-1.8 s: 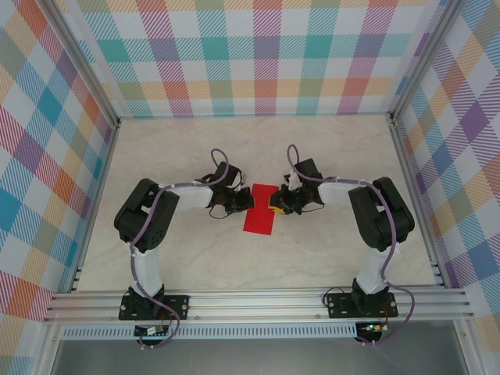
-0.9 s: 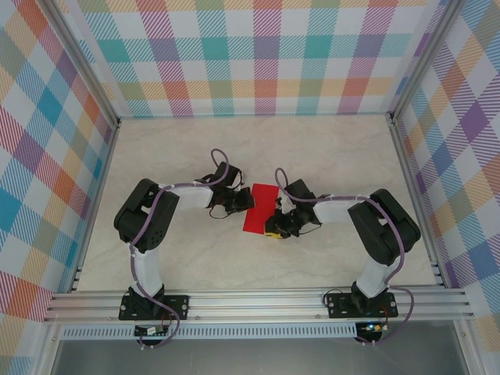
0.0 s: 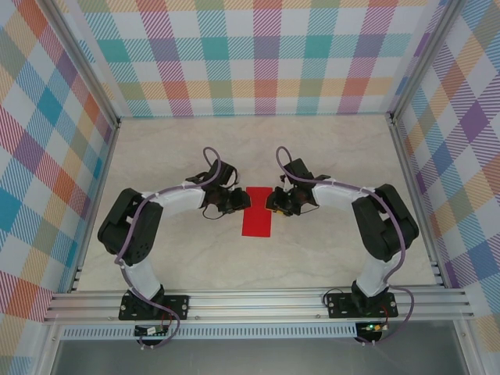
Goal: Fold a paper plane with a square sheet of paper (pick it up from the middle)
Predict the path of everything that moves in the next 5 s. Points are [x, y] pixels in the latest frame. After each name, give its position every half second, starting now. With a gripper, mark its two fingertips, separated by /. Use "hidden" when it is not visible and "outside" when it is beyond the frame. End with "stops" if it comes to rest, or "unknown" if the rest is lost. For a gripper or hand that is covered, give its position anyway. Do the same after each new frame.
left gripper: [250, 206]/[240, 209] [243, 208]/[234, 213] [245, 209]/[234, 215] [247, 210]/[236, 216] [249, 211]/[239, 216] [250, 211]/[240, 216] [250, 211]/[239, 216] [250, 210]/[238, 216] [249, 210]/[237, 216] [252, 214]/[239, 220] [253, 213]/[241, 219]

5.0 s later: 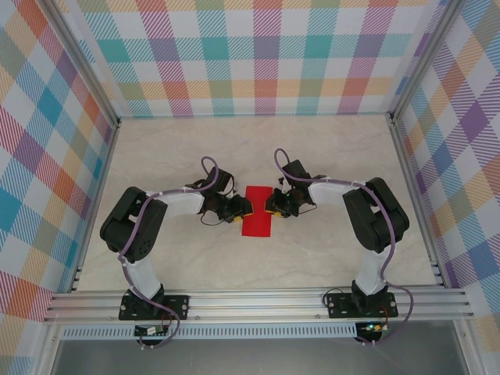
left gripper: [253, 213]/[241, 219] [255, 210]/[245, 216] [253, 209]/[245, 214] [253, 209]/[245, 212] [253, 208]/[246, 212] [253, 208]/[246, 212] [253, 207]/[246, 211] [252, 207]/[245, 211] [249, 204]/[241, 209] [246, 202]/[236, 208] [247, 206]/[236, 212]
right gripper: [265, 210]/[274, 214] [265, 210]/[274, 214] [264, 211]/[275, 215] [253, 237]/[262, 236] [241, 245]/[250, 241] [246, 241]/[253, 238] [249, 241]/[255, 237] [251, 241]/[257, 237] [258, 232]/[264, 231] [266, 221]/[269, 223] [265, 218]/[268, 219]

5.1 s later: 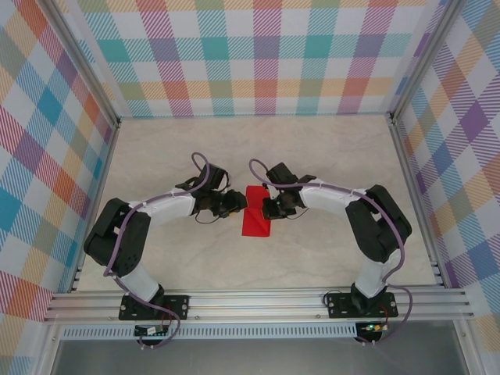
left gripper: [247, 207]/[236, 213] [248, 209]/[237, 213] [248, 209]/[238, 214] [248, 209]/[242, 212] [250, 208]/[246, 210] [254, 209]/[251, 211] stops

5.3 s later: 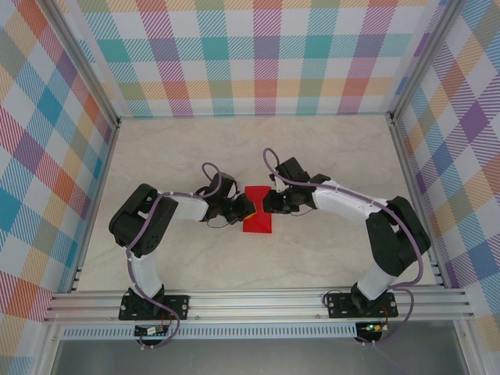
right gripper: [263, 211]/[269, 213] [255, 221]/[261, 223] [257, 224]/[263, 225] [258, 225]/[264, 226] [256, 222]/[262, 224] [255, 222]/[262, 223] [256, 224]/[263, 225] [255, 223]/[262, 225] [258, 227]/[265, 229] [257, 229]/[265, 231] [261, 233]/[268, 234]

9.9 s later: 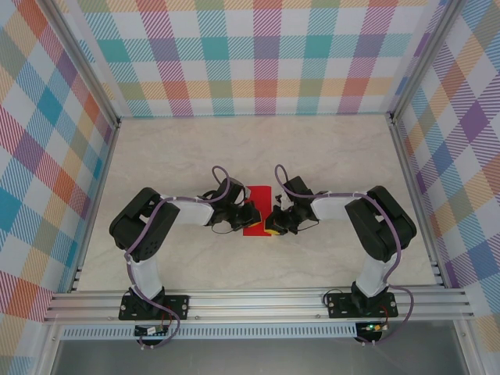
left gripper: [261, 221]/[259, 223] [256, 216]/[254, 217] [252, 212]/[250, 213] [247, 209]/[245, 210] [245, 208]/[242, 208] [251, 208]/[249, 209] [252, 213]/[250, 214] stops
right gripper: [265, 230]/[269, 233] [265, 230]/[269, 233] [265, 230]/[269, 233] [265, 230]/[269, 233] [265, 230]/[269, 233] [264, 229]/[268, 232] [261, 226]/[266, 229] [260, 222]/[267, 226] [263, 218]/[272, 221] [264, 214]/[277, 218] [262, 215]/[276, 219]

